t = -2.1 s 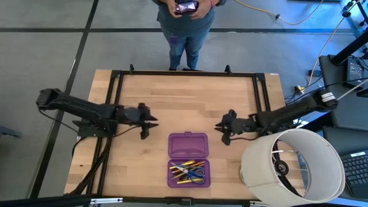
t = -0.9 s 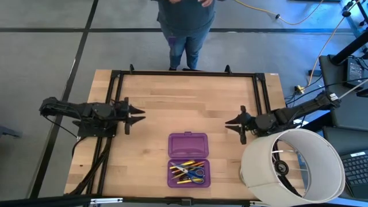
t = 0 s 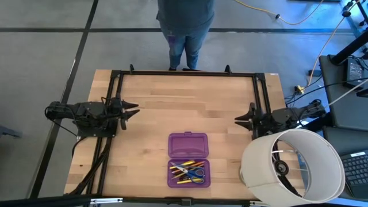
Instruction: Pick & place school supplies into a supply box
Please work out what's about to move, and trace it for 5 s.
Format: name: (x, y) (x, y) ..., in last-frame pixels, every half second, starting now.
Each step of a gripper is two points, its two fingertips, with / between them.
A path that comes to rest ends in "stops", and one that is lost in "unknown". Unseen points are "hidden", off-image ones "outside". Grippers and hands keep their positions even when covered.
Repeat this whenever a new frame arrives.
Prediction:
robot's left gripper: (139, 106)/(140, 110) (139, 106)/(140, 110) (139, 106)/(140, 110) (139, 106)/(140, 110) (139, 106)/(140, 110) (139, 106)/(140, 110) (139, 106)/(140, 110) (139, 103)/(139, 107) (148, 114)/(148, 118) (153, 120)/(154, 123) (158, 126)/(158, 126)
robot's right gripper: (235, 122)/(235, 119) (234, 121)/(234, 118) (234, 121)/(234, 118) (234, 121)/(234, 118) (234, 121)/(234, 118) (234, 121)/(234, 118) (234, 121)/(234, 118) (235, 129)/(234, 126) (220, 138)/(219, 135) (205, 146)/(205, 143) (197, 158)/(196, 155)

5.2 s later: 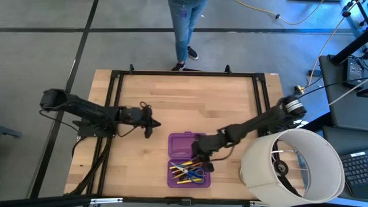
robot's left gripper: (161, 125)/(161, 125) (170, 123)/(170, 123) (172, 126)/(172, 126) (173, 127)/(173, 127) (174, 127)/(174, 127) (174, 130)/(174, 130) (174, 133)/(174, 133) (174, 132)/(174, 132) (175, 132)/(175, 133) stops
robot's right gripper: (192, 161)/(192, 159) (185, 177)/(184, 174) (188, 191)/(187, 188) (197, 193)/(196, 190) (198, 195)/(197, 192) (198, 192)/(197, 190) (198, 191)/(197, 188) (197, 190)/(197, 187) stops

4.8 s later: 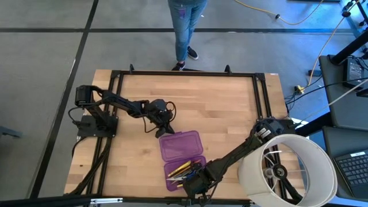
purple supply box: (184, 160) (185, 158) (184, 167) (184, 167) (184, 167) (184, 167) (184, 167) (182, 167) (177, 163) (175, 161) (174, 159)
blue-handled scissors: (187, 178) (187, 174) (190, 185) (190, 185) (190, 185) (190, 185) (190, 185) (188, 184) (180, 180) (176, 178) (176, 176)
robot's left gripper: (175, 134)/(175, 134) (176, 134)/(176, 134) (175, 136)/(175, 136) (175, 134)/(175, 134) (178, 134)/(177, 138) (179, 134)/(179, 140) (179, 136)/(179, 141) (178, 139)/(178, 140) (178, 134)/(178, 134) (177, 133)/(177, 133) (176, 131)/(176, 131)
robot's right gripper: (196, 189)/(196, 186) (194, 184)/(194, 181) (191, 182)/(191, 179) (190, 177)/(190, 174) (193, 176)/(192, 173) (193, 176)/(193, 173) (193, 176)/(193, 173) (193, 176)/(193, 173) (191, 174)/(191, 171) (187, 171)/(187, 168) (180, 165)/(180, 162)

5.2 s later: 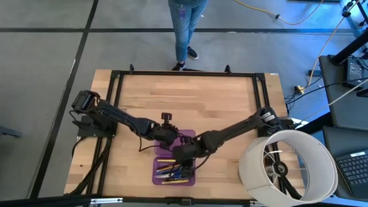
purple supply box: (174, 158) (174, 157) (174, 158) (174, 158) (174, 157) (172, 157) (170, 158) (168, 154) (166, 146) (163, 147) (160, 151)
blue-handled scissors: (175, 175) (176, 174) (176, 175) (176, 175) (177, 173) (174, 173) (169, 175) (165, 168) (160, 157) (156, 157) (155, 158)
robot's left gripper: (176, 129)/(176, 129) (175, 130)/(175, 130) (173, 130)/(173, 130) (173, 131)/(173, 131) (173, 129)/(173, 129) (174, 129)/(174, 129) (175, 129)/(175, 131) (178, 128)/(178, 133) (174, 126)/(174, 131) (160, 121)/(161, 126) (153, 119)/(155, 124)
robot's right gripper: (179, 163)/(179, 160) (183, 150)/(183, 147) (182, 131)/(183, 129) (186, 121)/(187, 119) (183, 125)/(184, 124) (181, 135)/(181, 133) (181, 138)/(181, 136) (181, 141)/(180, 140) (180, 142)/(179, 140) (176, 143)/(176, 142) (171, 153)/(171, 151)

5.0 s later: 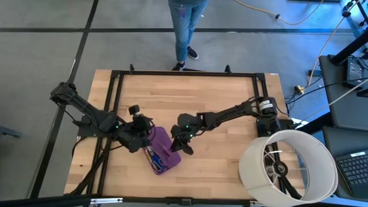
purple supply box: (160, 151) (160, 152) (160, 152) (160, 152) (160, 152) (160, 152) (160, 152) (163, 151) (168, 151) (171, 150) (173, 150)
blue-handled scissors: (155, 158) (156, 158) (156, 158) (156, 158) (156, 158) (156, 158) (156, 158) (159, 157) (163, 155) (167, 154) (168, 154)
robot's left gripper: (153, 119)/(155, 124) (153, 127)/(155, 132) (153, 129)/(155, 134) (153, 130)/(154, 135) (157, 142)/(158, 147) (157, 144)/(158, 149) (152, 141)/(153, 146) (141, 146)/(143, 150) (150, 134)/(152, 138) (159, 135)/(161, 139) (155, 132)/(157, 136)
robot's right gripper: (172, 152)/(171, 150) (167, 155)/(166, 152) (165, 152)/(165, 150) (166, 152)/(166, 149) (167, 152)/(167, 150) (167, 152)/(167, 150) (167, 152)/(166, 150) (168, 146)/(167, 144) (176, 145)/(176, 143) (185, 145)/(185, 143) (188, 142)/(188, 140)

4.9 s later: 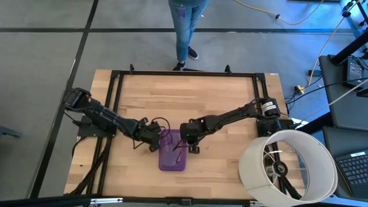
robot's left gripper: (156, 134)/(158, 137) (148, 122)/(149, 126) (139, 118)/(139, 123) (138, 116)/(139, 120) (143, 121)/(143, 125) (146, 112)/(146, 116) stops
robot's right gripper: (188, 143)/(188, 140) (198, 138)/(198, 136) (216, 131)/(215, 129) (223, 125)/(223, 123) (226, 122)/(225, 120) (227, 125)/(226, 122) (229, 119)/(229, 116) (231, 116)/(230, 113) stops

